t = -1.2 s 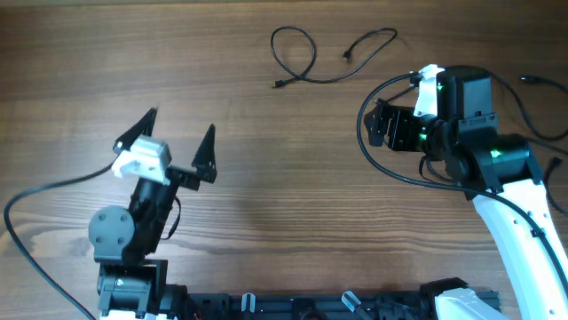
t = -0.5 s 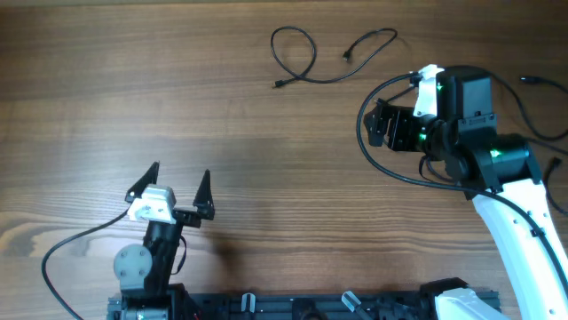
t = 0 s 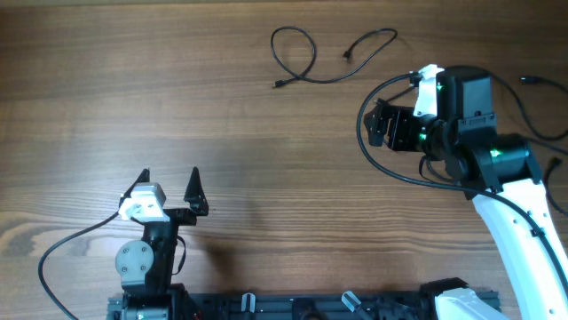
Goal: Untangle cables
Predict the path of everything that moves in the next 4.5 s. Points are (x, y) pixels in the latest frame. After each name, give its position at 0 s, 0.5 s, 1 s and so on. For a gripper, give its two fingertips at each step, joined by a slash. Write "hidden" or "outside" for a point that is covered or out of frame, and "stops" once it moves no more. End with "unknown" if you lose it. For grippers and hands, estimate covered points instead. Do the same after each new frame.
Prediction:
robot's right gripper: (366, 119)/(411, 122) (367, 119)/(411, 122) (380, 107)/(426, 108) (382, 154)/(422, 143) (396, 167)/(439, 161) (407, 164)/(453, 161) stops

